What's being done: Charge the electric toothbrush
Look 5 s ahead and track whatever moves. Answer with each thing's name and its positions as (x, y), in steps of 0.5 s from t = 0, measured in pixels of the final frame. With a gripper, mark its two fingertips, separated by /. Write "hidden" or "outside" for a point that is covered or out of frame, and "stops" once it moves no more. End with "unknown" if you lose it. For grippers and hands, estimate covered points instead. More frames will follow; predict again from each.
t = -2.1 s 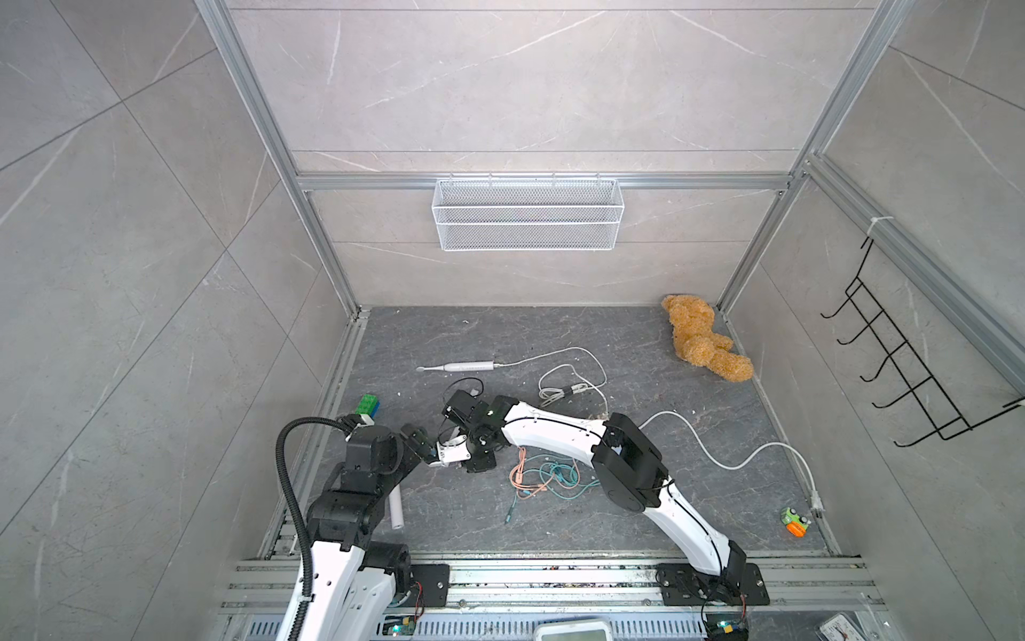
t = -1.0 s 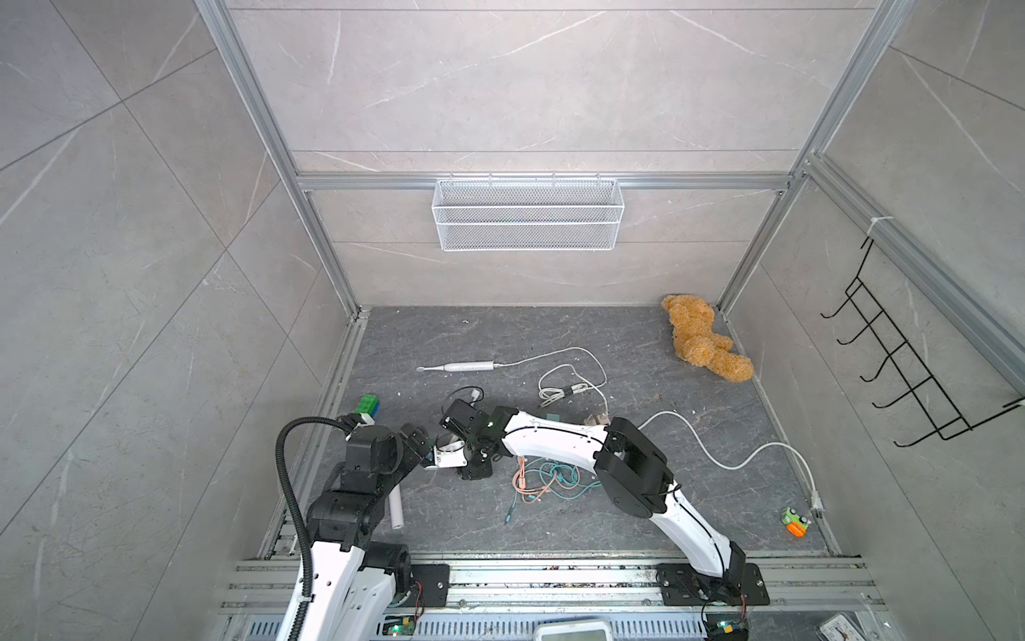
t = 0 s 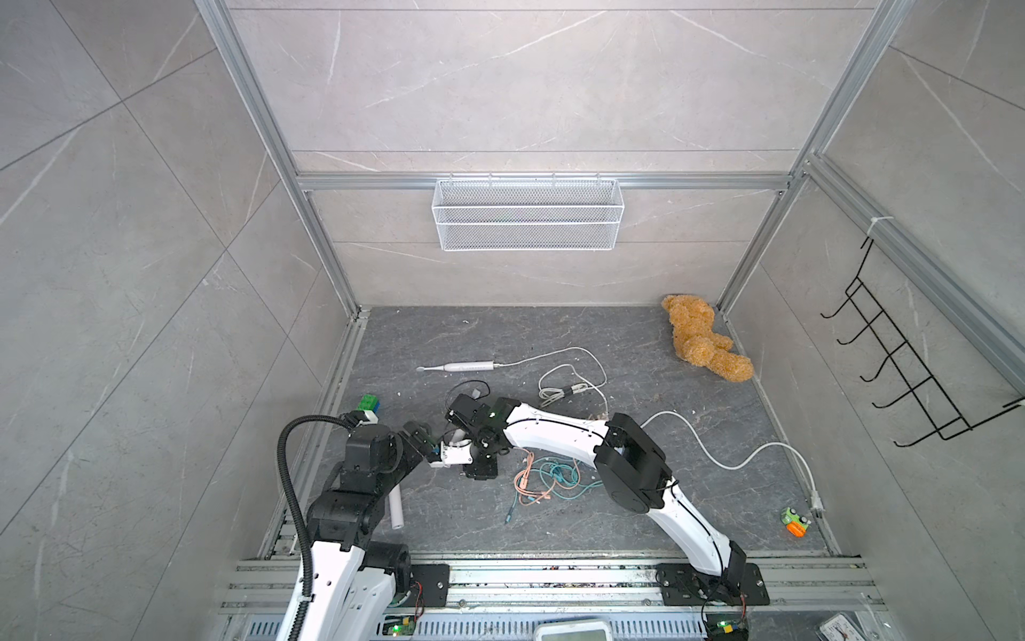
salmon-pink charging cable: (533, 479) (540, 482) (546, 490) (554, 504) (558, 512) (562, 519) stops
robot's left gripper: (399, 454)/(427, 427) (402, 454)/(430, 427) (421, 450)/(454, 423) (437, 433)/(472, 422) (447, 441)/(477, 439) (451, 444)/(473, 443) (460, 446)/(469, 445) (461, 415)/(468, 410) (476, 431)/(483, 425) stops
robot's right gripper: (470, 476)/(470, 472) (476, 475)/(476, 473) (490, 442)/(491, 440) (518, 452)/(518, 450) (521, 455)/(522, 454) (523, 457)/(524, 456) (522, 456)/(523, 455) (510, 468)/(511, 467) stops

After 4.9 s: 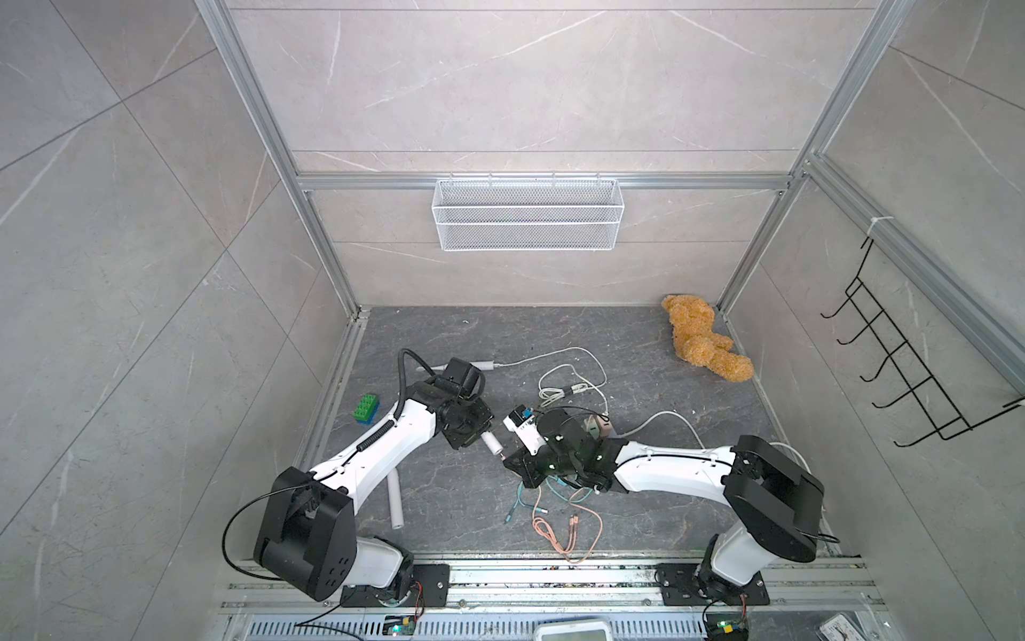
white electric toothbrush: (472, 421) (474, 421) (476, 425) (484, 429) (492, 429) (479, 429) (438, 367) (413, 331) (415, 345) (427, 380) (431, 396)
salmon-pink charging cable: (564, 524) (564, 524) (564, 526) (569, 532) (569, 534) (565, 526) (522, 474) (496, 436) (496, 439) (506, 462) (511, 474)
robot's left gripper: (482, 433)/(488, 427) (483, 434)/(490, 428) (486, 434)/(493, 428) (494, 441)/(501, 435) (503, 444)/(509, 437) (486, 438)/(492, 432) (446, 380)/(451, 373) (413, 310)/(417, 302) (431, 368)/(434, 361) (441, 402)/(445, 395) (441, 406)/(446, 400)
robot's right gripper: (505, 464)/(506, 463) (504, 462)/(505, 461) (507, 460)/(508, 459) (515, 464)/(517, 463) (524, 464)/(526, 463) (521, 445)/(531, 437) (541, 416)/(573, 398) (542, 434)/(572, 414) (526, 460)/(550, 438) (500, 437)/(525, 426) (511, 441)/(529, 435)

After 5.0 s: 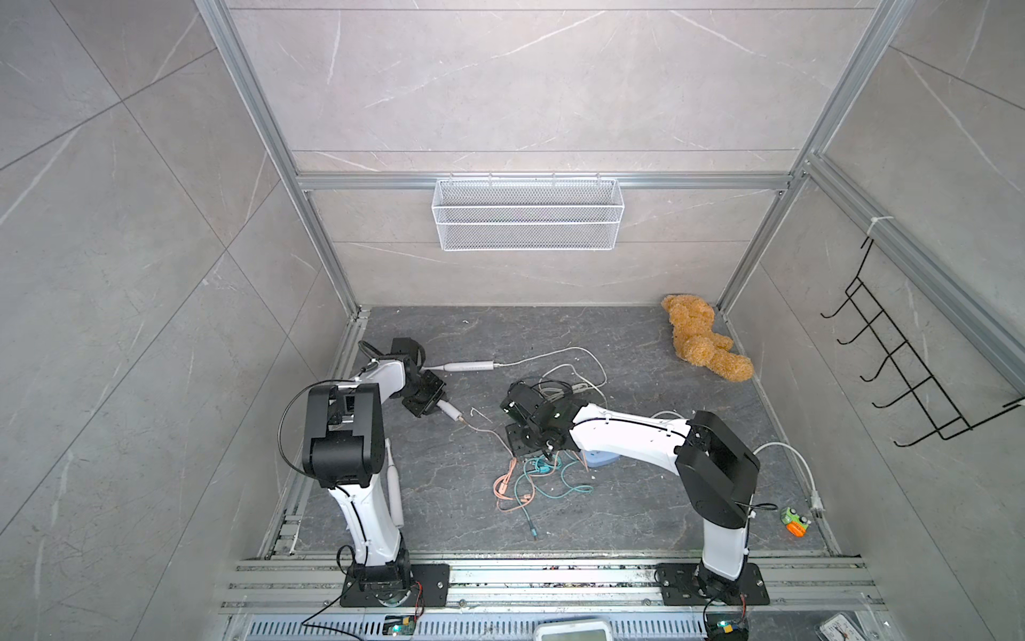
robot's left gripper: (441, 406)/(446, 400) (434, 406)/(446, 392) (432, 394)/(449, 376) (446, 402)/(464, 385) (509, 388)/(521, 374) (530, 396)/(536, 385) (536, 390)/(539, 384) (542, 390)/(544, 385) (542, 393)/(542, 392) (544, 394)/(544, 393) (526, 402)/(527, 402)
robot's right gripper: (511, 441)/(529, 435) (516, 457)/(531, 451) (524, 453)/(525, 452) (525, 396)/(527, 395) (538, 396)/(539, 396) (531, 411)/(532, 412) (529, 416)/(530, 417) (528, 416)/(529, 416) (530, 421)/(530, 421) (530, 426)/(532, 430) (551, 445)/(563, 429)

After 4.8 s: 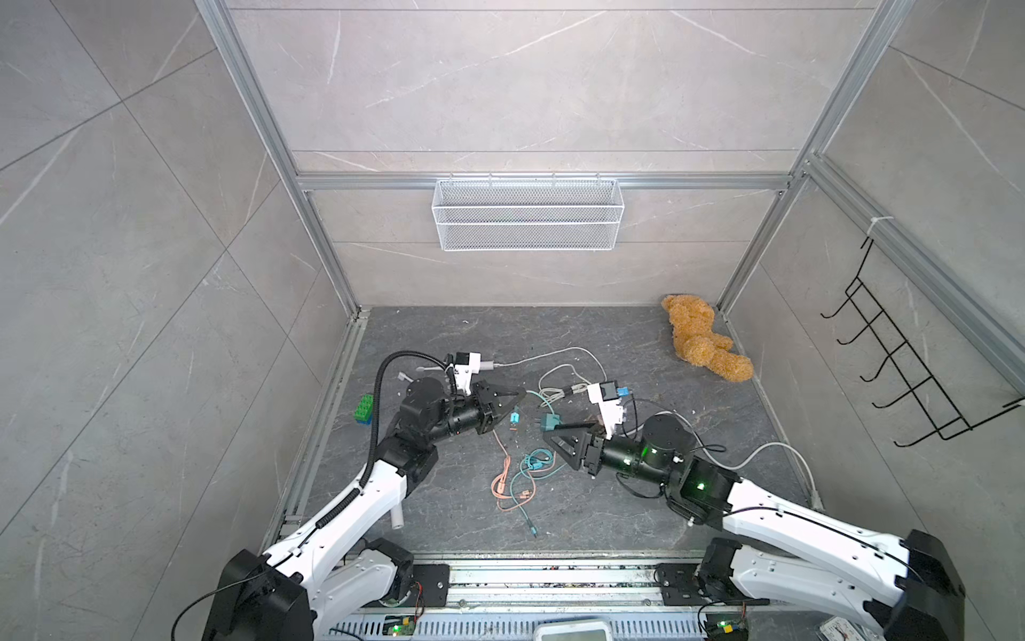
robot's left gripper: (525, 393)/(526, 392) (528, 428)/(528, 427) (528, 443)/(528, 442) (527, 445)/(527, 444) (524, 445)/(525, 444) (525, 449)/(525, 448) (521, 449)/(529, 434) (499, 429)/(512, 412) (504, 453)/(532, 446) (513, 450)/(533, 445) (528, 456)/(538, 453)
robot's right gripper: (544, 435)/(554, 429) (538, 481)/(549, 455) (518, 465)/(525, 448) (510, 464)/(515, 451) (508, 459)/(511, 450) (502, 459)/(503, 455) (516, 448)/(517, 444) (549, 423)/(551, 419) (532, 453)/(533, 449) (527, 462)/(528, 458) (531, 465)/(532, 462)

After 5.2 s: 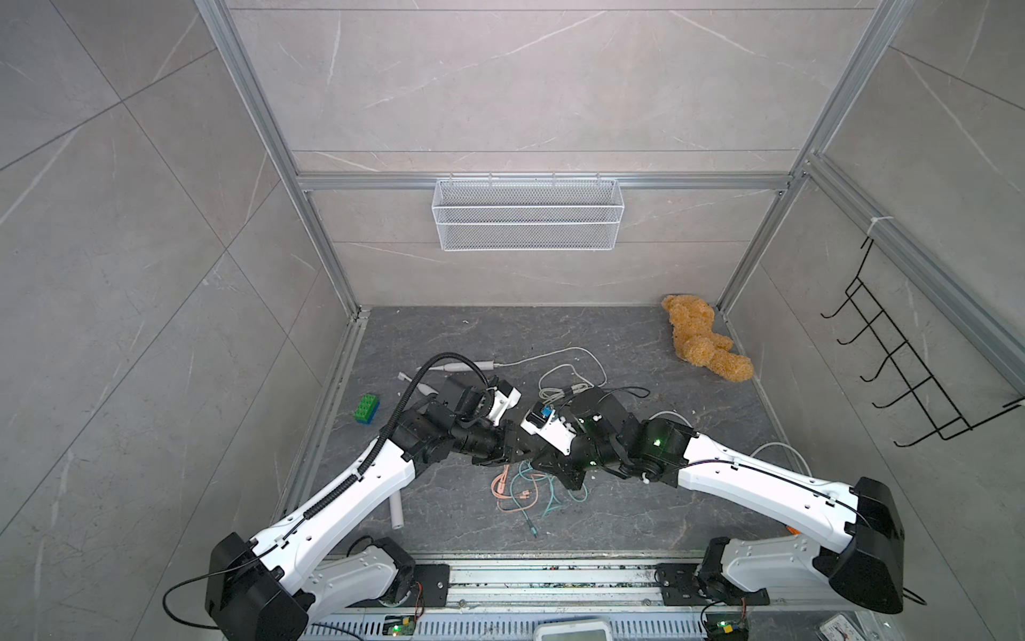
robot's left gripper: (532, 455)/(540, 454) (536, 456)/(539, 456) (532, 458)/(535, 458) (513, 444)/(515, 442) (511, 438)/(513, 435) (509, 438)/(511, 435) (508, 434)/(509, 431) (508, 432)/(510, 429) (507, 433)/(509, 430) (507, 433)/(509, 430) (501, 440)/(511, 425)
robot's right gripper: (533, 464)/(534, 461) (535, 464)/(537, 460) (532, 464)/(541, 446) (524, 463)/(533, 444) (516, 447)/(521, 437) (517, 444)/(519, 441) (512, 447)/(514, 444) (515, 445)/(516, 444) (516, 444)/(520, 436) (512, 444)/(516, 436) (523, 438)/(525, 436)

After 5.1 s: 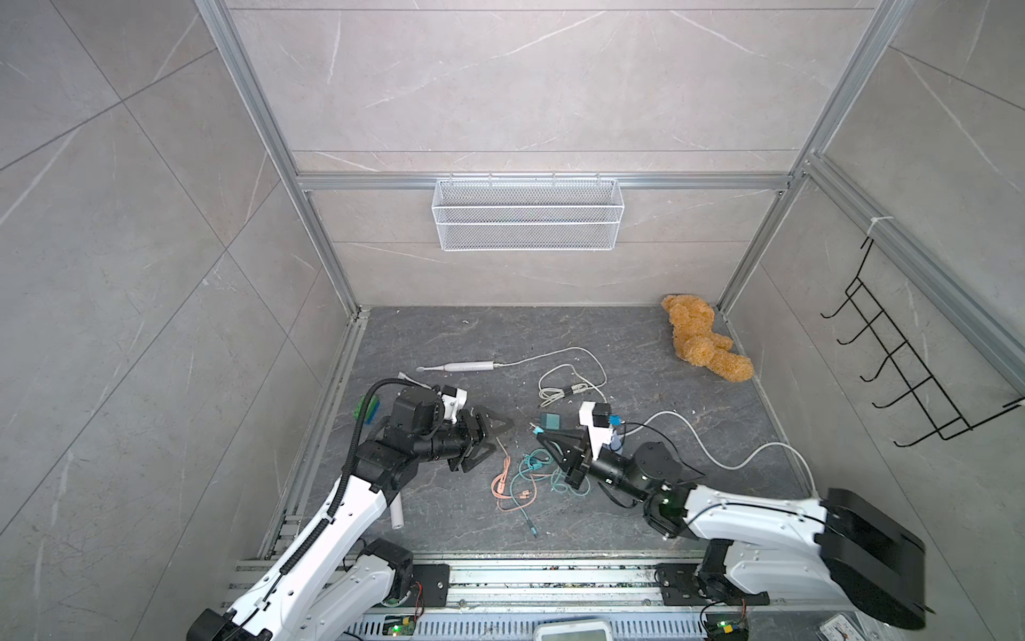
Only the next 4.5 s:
teal USB charger cube: (551, 423) (551, 423) (551, 423) (551, 423) (551, 423) (538, 436) stops
robot's left gripper: (497, 445)/(512, 423) (495, 444)/(522, 412) (526, 439)/(543, 408) (545, 430)/(555, 411) (546, 430)/(556, 415) (525, 442)/(543, 426) (517, 445)/(541, 428) (527, 448)/(546, 436) (520, 443)/(541, 430) (525, 439)/(538, 430)
robot's right gripper: (537, 435)/(539, 433) (591, 446)/(593, 444) (601, 456)/(603, 454) (602, 461)/(603, 459) (599, 465)/(601, 462) (598, 467)/(599, 465) (596, 469)/(597, 466) stops

